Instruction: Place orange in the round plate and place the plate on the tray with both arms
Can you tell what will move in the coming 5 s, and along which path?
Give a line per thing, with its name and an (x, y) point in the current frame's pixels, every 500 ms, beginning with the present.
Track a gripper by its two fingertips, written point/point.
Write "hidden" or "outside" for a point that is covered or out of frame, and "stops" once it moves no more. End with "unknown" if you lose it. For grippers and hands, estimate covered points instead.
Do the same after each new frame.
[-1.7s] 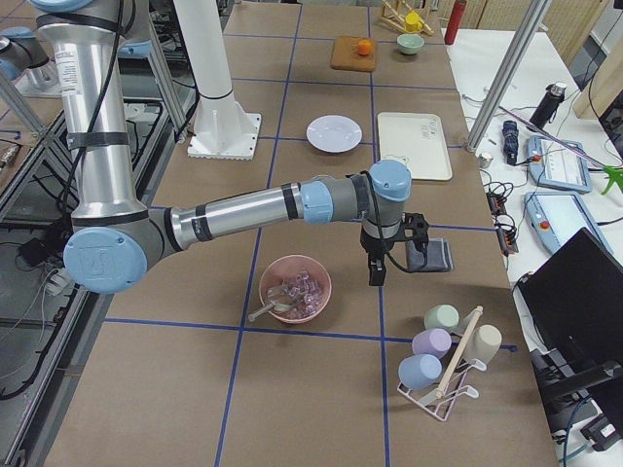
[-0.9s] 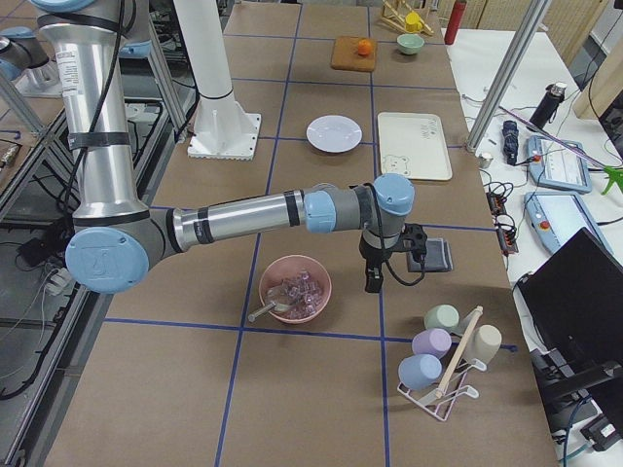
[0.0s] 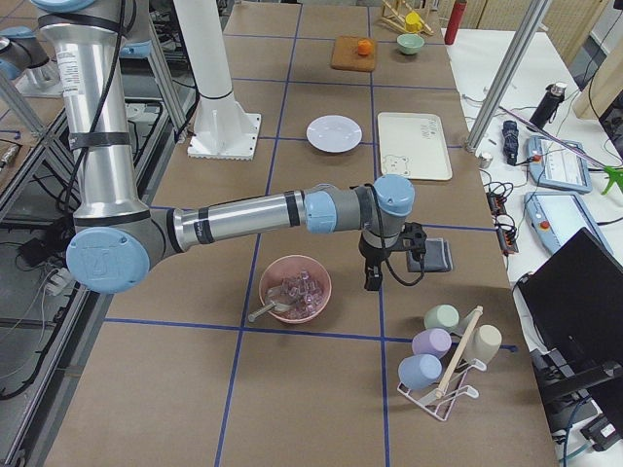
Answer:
orange: (364, 47) (364, 47) (364, 47) (364, 47) (364, 47) (365, 48) (365, 49) (357, 69) (346, 95) (337, 118) (337, 127)
robot's left gripper: outside/(361, 2) (364, 4)/(359, 13) (368, 20)/(365, 29) (369, 33)/(367, 42) (366, 41)/(365, 50) (364, 44)/(362, 53) (364, 48)/(363, 56) (369, 54)/(369, 60) (345, 92)/(348, 99) (333, 120)/(335, 129) (333, 126)/(335, 136)
robot's right gripper: (366, 257)/(368, 287) (364, 253)/(368, 282) (361, 252)/(366, 281) (359, 251)/(364, 279) (359, 249)/(365, 278) stops

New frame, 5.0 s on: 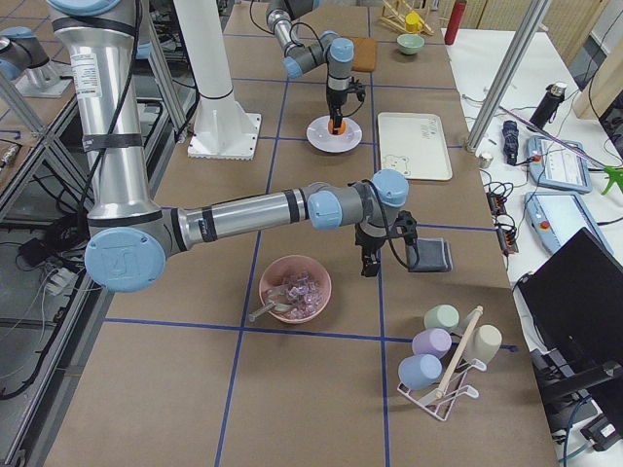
robot's left gripper: (333, 126)/(335, 135) (331, 129)/(333, 139) (331, 130)/(333, 140) (335, 120)/(338, 131) (340, 96)/(341, 105) (350, 75)/(351, 83) (354, 68)/(355, 76) stops
robot's right gripper: (359, 246)/(365, 274) (358, 246)/(364, 274) (358, 245)/(365, 272) (361, 230)/(369, 257) (361, 180)/(362, 205) (345, 149)/(341, 172) (335, 136)/(329, 159) (334, 135)/(327, 157) (330, 134)/(323, 155) (332, 129)/(325, 150) (329, 131)/(323, 149)

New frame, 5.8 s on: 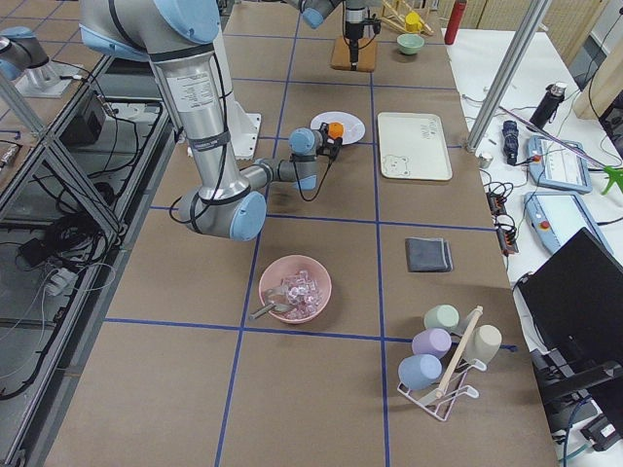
orange: (335, 130) (344, 124) (356, 118) (374, 115) (390, 121) (405, 128) (421, 135) stops
white round plate: (338, 127) (343, 123) (351, 119) (367, 116) (383, 122) (398, 129) (414, 136) stops
robot's left gripper: (354, 64)/(355, 73) (354, 64)/(355, 72) (354, 63)/(355, 71) (354, 61)/(355, 69) (353, 58)/(355, 66) (353, 57)/(354, 65) (353, 57)/(354, 65) (353, 57)/(354, 65) (353, 56)/(354, 64) (355, 52)/(357, 61) (361, 40)/(360, 48)
robot's right gripper: (327, 139)/(326, 141) (333, 129)/(332, 130) (340, 123)/(339, 124) (354, 121)/(353, 122) (381, 126)/(380, 127) (398, 130)/(397, 131) (401, 133)/(398, 135) (393, 124)/(384, 138) (379, 131)/(368, 152) (401, 151)/(393, 176) (409, 194)/(410, 222)

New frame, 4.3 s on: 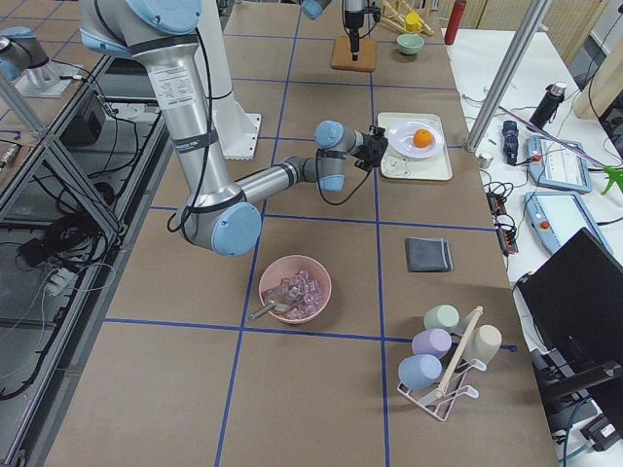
robot's left gripper: (354, 55)/(356, 62) (358, 48)/(359, 57) (363, 27)/(360, 36) (365, 0)/(359, 11) outside/(353, 7) stops
robot's right gripper: (386, 141)/(376, 164) (411, 167)/(407, 194) (399, 228)/(407, 257) (379, 267)/(392, 297) (367, 262)/(379, 292) (364, 259)/(376, 287) (362, 259)/(373, 288) (359, 260)/(369, 289) (355, 258)/(365, 287) (345, 264)/(354, 293) (343, 265)/(352, 295)

